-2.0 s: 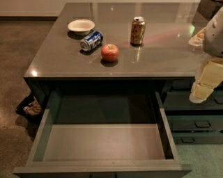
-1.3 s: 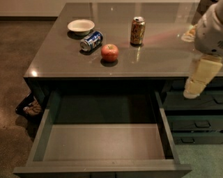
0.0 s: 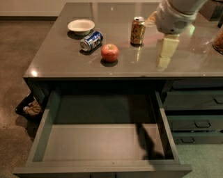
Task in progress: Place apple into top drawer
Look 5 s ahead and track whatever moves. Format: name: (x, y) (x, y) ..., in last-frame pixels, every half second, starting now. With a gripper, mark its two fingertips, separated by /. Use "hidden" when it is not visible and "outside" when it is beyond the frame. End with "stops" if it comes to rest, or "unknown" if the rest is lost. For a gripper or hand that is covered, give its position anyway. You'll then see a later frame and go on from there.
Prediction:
robot gripper: (144, 24)/(160, 70) (136, 24)/(150, 64) (128, 25)/(142, 63) (121, 27)/(135, 64) (114, 30)/(128, 65) (112, 30)/(126, 65) (107, 32)/(122, 66) (105, 32)/(120, 66) (99, 33)/(115, 66) (100, 36)/(116, 67) (101, 40)/(112, 64)

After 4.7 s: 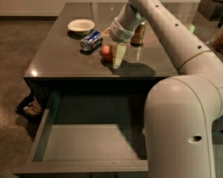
red apple: (110, 53) (109, 52) (109, 51) (109, 50) (108, 50) (113, 48) (123, 49) (126, 58) (125, 59) (122, 68) (116, 88)
robot gripper: (100, 36)/(116, 67) (101, 42)/(110, 63) (101, 44)/(108, 61) (100, 43)/(108, 60) (99, 43)/(108, 60) (103, 39)/(112, 59) (113, 38)/(122, 63) (115, 47)/(124, 70) (114, 48)/(123, 72) (112, 57)/(120, 80) (106, 78)/(113, 102)

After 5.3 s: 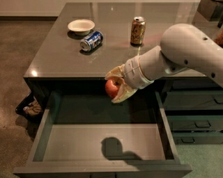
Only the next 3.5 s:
red apple: (116, 88) (115, 99) (114, 113) (115, 117) (118, 125) (121, 131) (125, 135) (125, 135)
robot gripper: (106, 78)/(113, 102) (105, 88)/(111, 112) (104, 103)/(110, 126) (106, 106)/(112, 130) (110, 115)/(115, 138) (113, 121)/(118, 143) (117, 126)/(121, 147) (117, 126)/(121, 147)

